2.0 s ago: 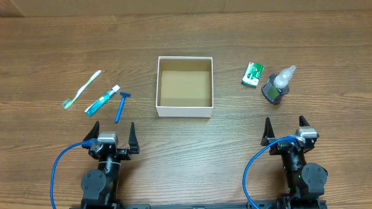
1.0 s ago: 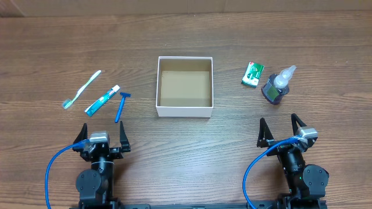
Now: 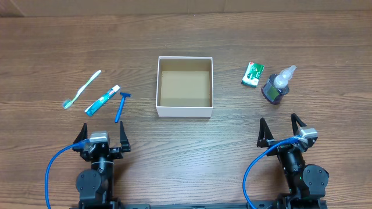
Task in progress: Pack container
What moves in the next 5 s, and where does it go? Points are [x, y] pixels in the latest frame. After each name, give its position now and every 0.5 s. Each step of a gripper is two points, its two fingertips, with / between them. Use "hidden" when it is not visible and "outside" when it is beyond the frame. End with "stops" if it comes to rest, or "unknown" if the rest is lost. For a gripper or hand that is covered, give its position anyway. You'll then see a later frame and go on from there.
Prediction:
robot's left gripper: [87, 124]/[120, 122] [87, 124]/[120, 122] [87, 124]/[120, 122] [89, 125]/[120, 121] [83, 109]/[116, 103] [86, 92]/[119, 84] stops
robot's right gripper: [262, 118]/[291, 115] [262, 118]/[292, 115] [262, 118]/[292, 115] [261, 119]/[289, 117] [267, 98]/[296, 101] [272, 71]/[302, 78] [279, 61]/[306, 77] [279, 62]/[302, 81] [280, 65]/[303, 83] [284, 72]/[294, 80] [287, 75]/[291, 78]

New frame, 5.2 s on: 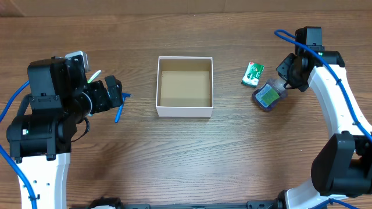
dark soap pump bottle: [272, 92] [280, 80] [247, 75] [214, 70] [181, 64] [180, 67] stops
robot's right gripper: [287, 75]/[291, 78] [290, 59]/[295, 61] [232, 31]/[239, 31] [191, 44]/[196, 43] [181, 49]/[186, 48] [178, 53]/[183, 51] [172, 55]/[188, 51] [174, 51]/[203, 46] [263, 26]/[288, 44] [263, 41]/[285, 58] [248, 59]/[271, 70]

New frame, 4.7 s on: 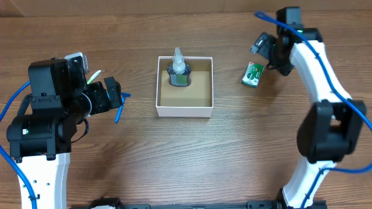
green soap packet: [253, 74] [253, 74] [253, 74] [253, 74] [253, 75] [255, 71] [255, 56] [228, 66] [209, 75] [203, 82] [199, 91]
robot's right gripper: [255, 53]/[278, 68] [246, 64]/[270, 74] [244, 68]/[267, 77] [247, 73]/[263, 79] [249, 74]/[260, 78] [250, 70]/[261, 74] [247, 61]/[262, 58] [207, 72]/[220, 69] [199, 77]/[213, 76] [198, 79]/[211, 79] [191, 80]/[213, 79]

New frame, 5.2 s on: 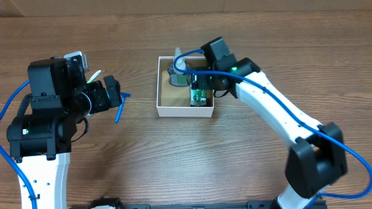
blue razor: [121, 107] [121, 107] [121, 107] [121, 107] [124, 107] [126, 107] [128, 96] [145, 76] [182, 81] [192, 90] [185, 93]
robot's left gripper: [84, 93]/[118, 85] [100, 94]/[132, 91] [110, 109]/[138, 106] [114, 115]/[140, 113] [122, 111]/[133, 110] [126, 110]/[128, 110] [126, 108]/[126, 108] [151, 64]/[152, 64] [186, 76]/[186, 76] [174, 73]/[193, 92] [83, 65]/[118, 66]
robot's right gripper: [196, 77]/[220, 77] [276, 58]/[303, 74] [272, 63]/[299, 78] [272, 64]/[299, 80] stops

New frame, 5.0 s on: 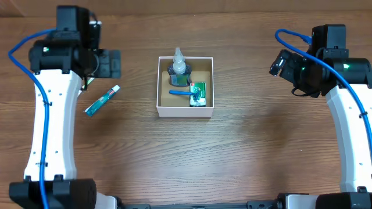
teal toothpaste tube: [102, 100] [102, 100] [104, 102] [109, 106] [119, 93] [146, 64] [192, 78] [193, 103] [187, 104] stops
robot's left gripper: [81, 67]/[115, 67] [98, 88]/[125, 90] [101, 96]/[127, 99] [113, 100]/[117, 101] [117, 99]/[118, 99] [160, 46]/[160, 46] [194, 72]/[195, 72] [175, 61]/[195, 83] [60, 55]/[94, 54] [69, 75]/[96, 73] [77, 90]/[102, 88]

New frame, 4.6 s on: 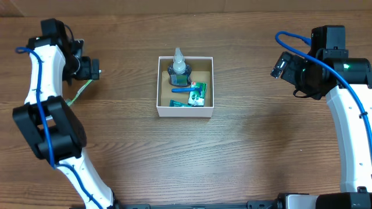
green and white toothbrush: [82, 90] [82, 90] [85, 91] [91, 92] [95, 84] [124, 71] [188, 71] [194, 97] [190, 102] stops
robot's left gripper: [71, 78]/[98, 76] [77, 90]/[102, 88] [82, 91]/[97, 90] [92, 90]/[93, 90] [95, 94]/[95, 94] [135, 52]/[135, 52] [190, 68]/[190, 68] [180, 67]/[197, 87] [157, 47]/[182, 68] [99, 40]/[134, 48] [83, 61]/[123, 69]
robot's right gripper: [275, 70]/[304, 85] [275, 71]/[304, 85] [275, 71]/[304, 86] [275, 71]/[304, 86] [275, 72]/[304, 87] [275, 72]/[304, 87] [276, 71]/[305, 86] [276, 72]/[305, 87] [275, 58]/[305, 69] [262, 43]/[295, 46] [266, 68]/[299, 74]

